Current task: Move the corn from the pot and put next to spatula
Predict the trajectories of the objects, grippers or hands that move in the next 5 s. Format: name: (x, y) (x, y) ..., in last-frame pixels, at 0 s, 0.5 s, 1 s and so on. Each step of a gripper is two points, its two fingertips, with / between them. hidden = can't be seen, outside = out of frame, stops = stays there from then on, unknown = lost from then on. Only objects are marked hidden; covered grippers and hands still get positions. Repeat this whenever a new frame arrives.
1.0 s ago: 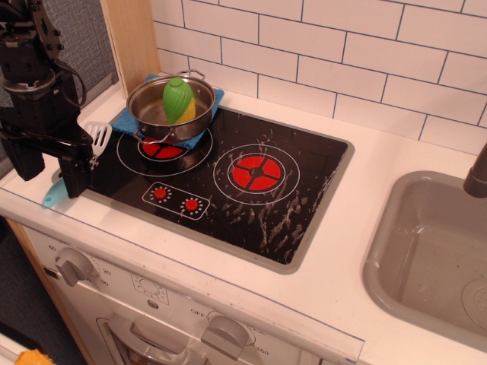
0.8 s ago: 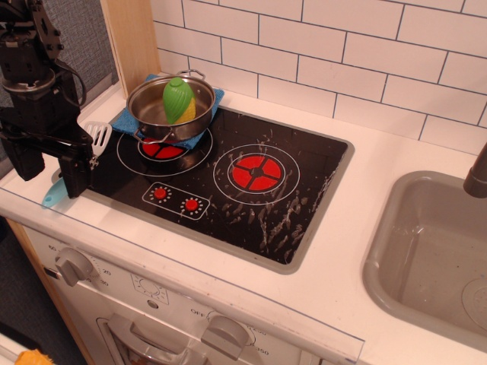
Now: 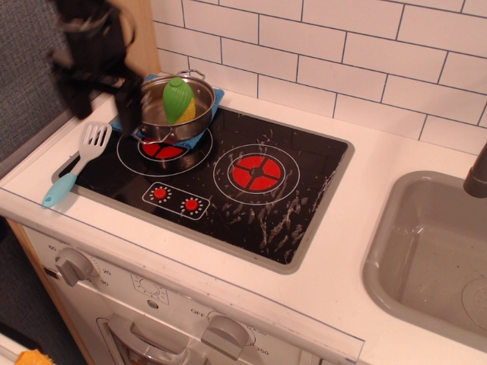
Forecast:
green and yellow toy corn: (179, 102) (179, 102) (179, 102) (176, 103) (151, 65) (116, 120) (94, 172) (113, 170) (123, 168) stops
black robot gripper: (82, 116)/(129, 132) (136, 83)/(180, 96) (148, 99)/(191, 111) (150, 107)/(185, 115) (126, 70)/(162, 79) (88, 123)/(125, 132) (65, 175)/(101, 187) (85, 174)/(122, 186) (92, 176)/(136, 191) (91, 145)/(138, 162) (84, 135)/(132, 154)

